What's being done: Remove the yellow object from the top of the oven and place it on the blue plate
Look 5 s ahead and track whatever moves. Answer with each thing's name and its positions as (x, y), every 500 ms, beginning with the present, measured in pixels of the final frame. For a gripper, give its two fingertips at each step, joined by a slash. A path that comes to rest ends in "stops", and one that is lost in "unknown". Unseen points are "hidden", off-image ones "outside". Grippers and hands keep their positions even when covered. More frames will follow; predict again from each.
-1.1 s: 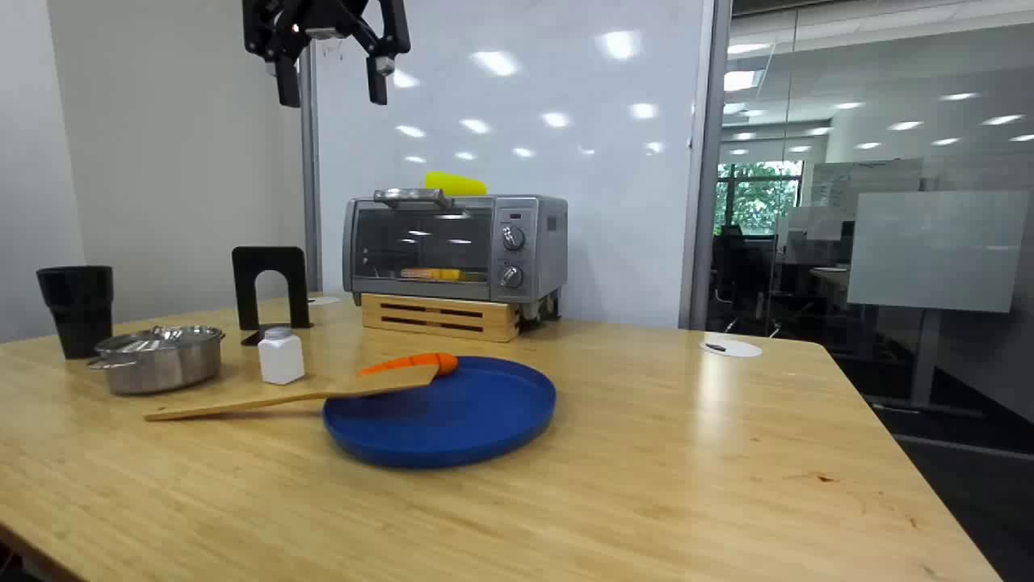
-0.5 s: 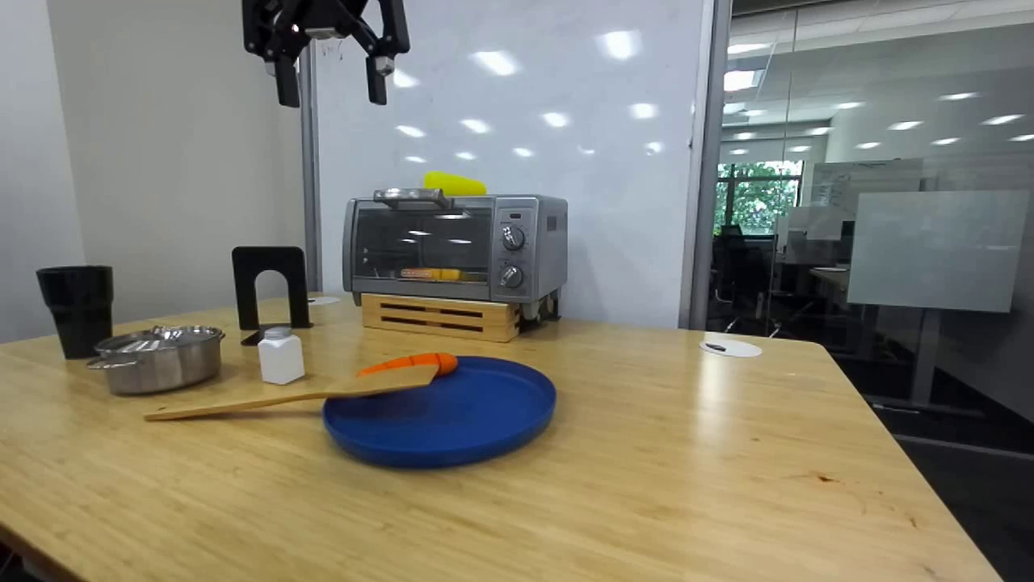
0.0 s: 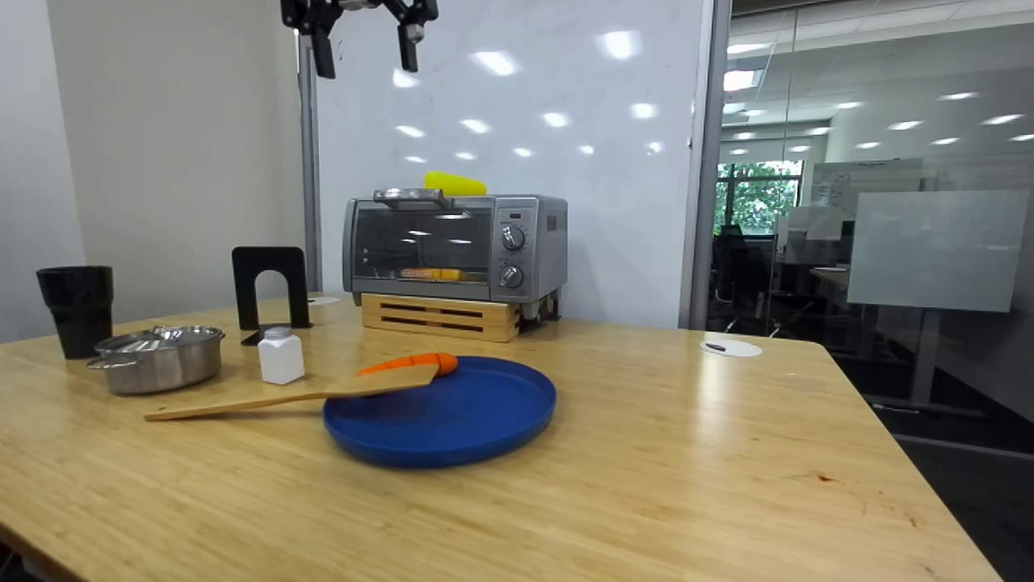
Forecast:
yellow toy corn cob: (454, 184) (454, 184) (454, 184) (454, 184) (454, 184) (454, 184) (454, 184) (455, 184) (457, 184) (462, 163) (457, 117)
gripper: (410, 71)/(332, 78) (470, 58)/(407, 65) (469, 70)/(425, 69) (472, 138)/(434, 134) (462, 156)/(424, 151) (463, 166)/(425, 163) (465, 176)/(428, 174) (460, 179)/(424, 178) (455, 182)/(435, 182) (458, 168)/(445, 168) (461, 107)/(444, 109)

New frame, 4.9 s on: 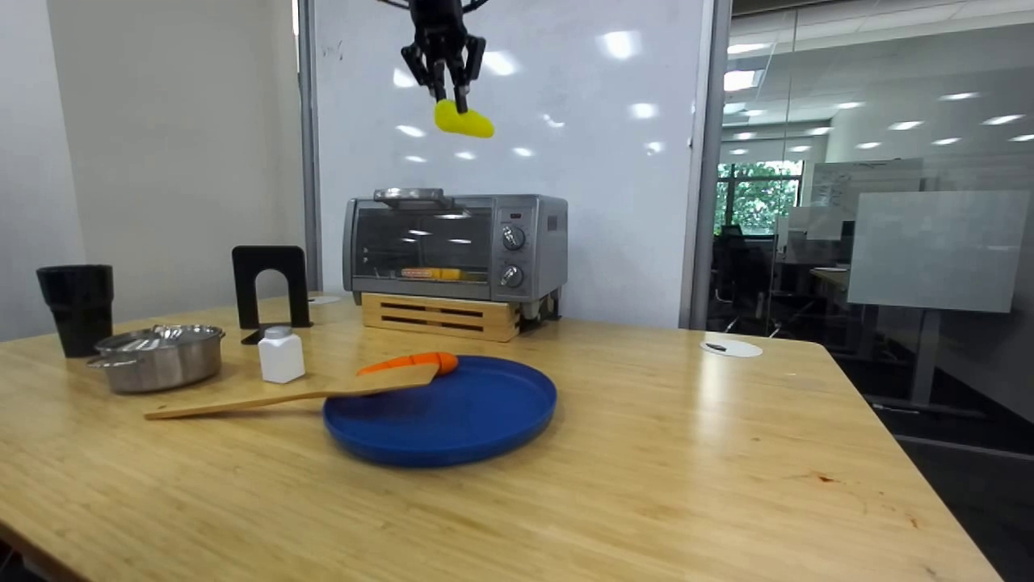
yellow toy corn cob: (462, 120) (427, 108) (407, 171) (432, 254) (453, 311) (478, 345) (480, 356) (471, 376) (470, 409) stops
gripper: (462, 114)/(446, 115) (427, 88)/(405, 91) (407, 149)/(379, 153) (436, 259)/(406, 259) (460, 311)/(428, 309) (495, 335)/(464, 338) (491, 349)/(460, 352) (495, 354)/(442, 358) (506, 278)/(421, 282) (433, 107)/(363, 115) (342, 104)/(288, 114)

